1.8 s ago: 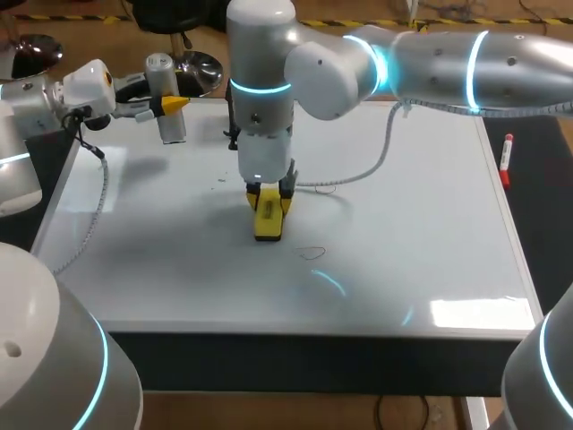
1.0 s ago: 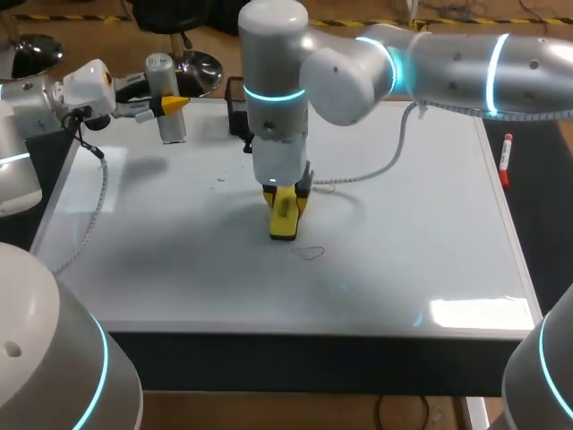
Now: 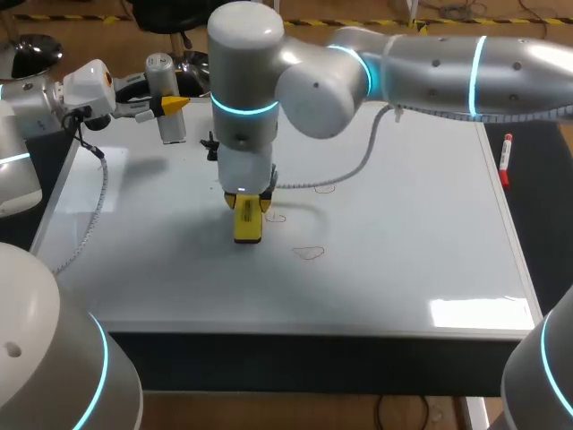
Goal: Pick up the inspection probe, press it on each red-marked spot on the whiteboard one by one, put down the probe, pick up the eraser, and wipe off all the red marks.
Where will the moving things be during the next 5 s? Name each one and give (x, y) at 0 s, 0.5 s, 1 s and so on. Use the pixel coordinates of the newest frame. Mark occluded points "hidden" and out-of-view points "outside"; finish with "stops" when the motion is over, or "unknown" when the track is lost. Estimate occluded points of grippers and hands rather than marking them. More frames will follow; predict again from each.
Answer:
yellow whiteboard eraser: (248, 215) (251, 219) (261, 222) (279, 224) (286, 211) (288, 190) (286, 193) (275, 215) (277, 219) (289, 218) (297, 209)
robot's right gripper: (250, 206) (251, 215) (263, 216) (282, 220) (294, 214) (292, 175) (288, 187) (271, 207) (279, 213) (293, 212) (298, 205)

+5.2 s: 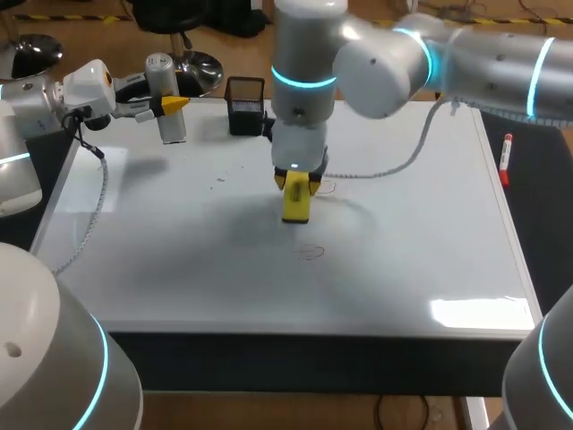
yellow whiteboard eraser: (297, 195) (330, 173) (367, 155) (412, 143) (440, 130) (445, 122) stops
silver cylindrical inspection probe: (167, 99) (167, 99) (167, 99) (167, 99) (167, 99) (167, 99) (167, 99) (191, 103) (247, 113) (293, 125) (317, 135)
robot's left gripper: (178, 85) (178, 85) (178, 85) (178, 85) (178, 85) (178, 85) (178, 85) (197, 88) (262, 99) (310, 113) (332, 124)
robot's right gripper: (299, 187) (328, 160) (370, 146) (419, 135) (449, 123) (452, 114) stops

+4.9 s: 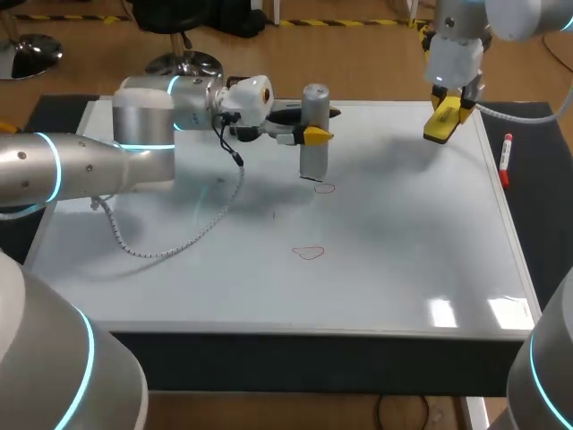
yellow whiteboard eraser: (444, 119) (444, 119) (444, 119) (444, 119) (444, 119) (444, 119) (444, 119) (444, 119) (444, 119) (442, 120) (403, 135)
silver cylindrical inspection probe: (314, 133) (322, 142) (324, 149) (323, 145) (321, 141) (294, 125) (235, 104) (197, 99) (169, 99) stops
robot's left gripper: (330, 121) (339, 133) (340, 139) (340, 140) (336, 130) (308, 113) (248, 90) (196, 83) (181, 86) stops
robot's right gripper: (452, 113) (452, 113) (452, 113) (452, 113) (452, 113) (452, 113) (452, 113) (452, 113) (452, 113) (449, 114) (419, 123)

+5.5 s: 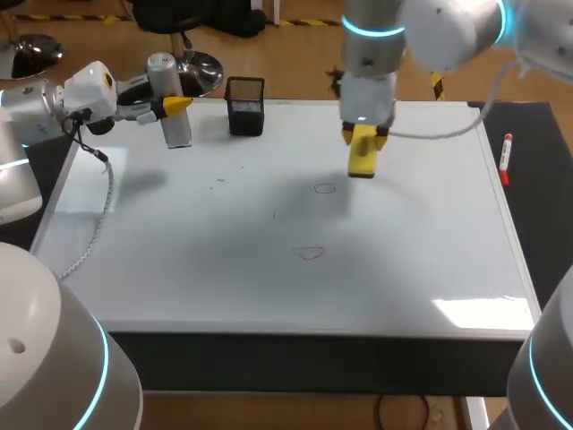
yellow whiteboard eraser: (364, 150) (336, 168) (315, 180) (312, 183) (312, 185) (318, 187) (332, 190) (341, 189) (332, 183) (315, 179) (309, 184)
robot's right gripper: (366, 143) (330, 163) (316, 173) (313, 175) (311, 178) (319, 181) (334, 183) (346, 185) (337, 160) (312, 174) (307, 176)

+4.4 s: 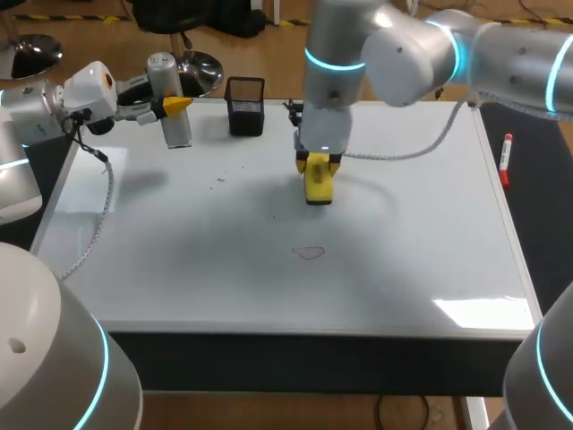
yellow whiteboard eraser: (318, 178) (307, 183) (319, 185) (342, 189) (349, 186) (338, 175) (325, 187) (330, 185) (341, 184) (362, 178) (384, 160)
robot's right gripper: (317, 171) (305, 176) (320, 180) (344, 184) (352, 182) (339, 166) (321, 180) (325, 180) (341, 178) (362, 174) (384, 154)

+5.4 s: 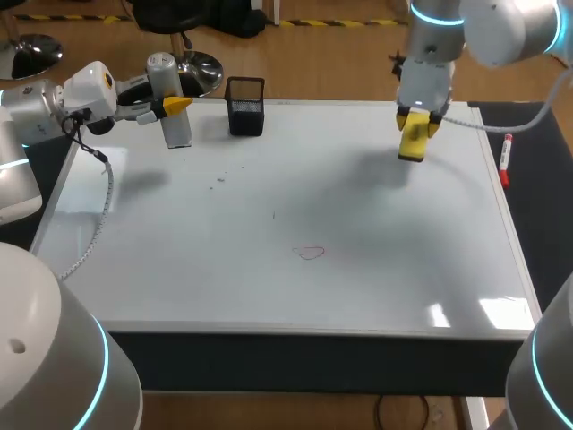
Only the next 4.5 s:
yellow whiteboard eraser: (415, 137) (427, 122) stops
silver cylindrical inspection probe: (169, 100) (169, 100) (183, 110) (198, 120) (236, 151) (281, 193) (307, 217) (308, 213) (308, 212) (305, 205)
robot's left gripper: (181, 86) (181, 86) (181, 86) (201, 95) (250, 137) (295, 180) (325, 207) (323, 204) (322, 206) (317, 190)
robot's right gripper: (416, 130) (431, 116) stops

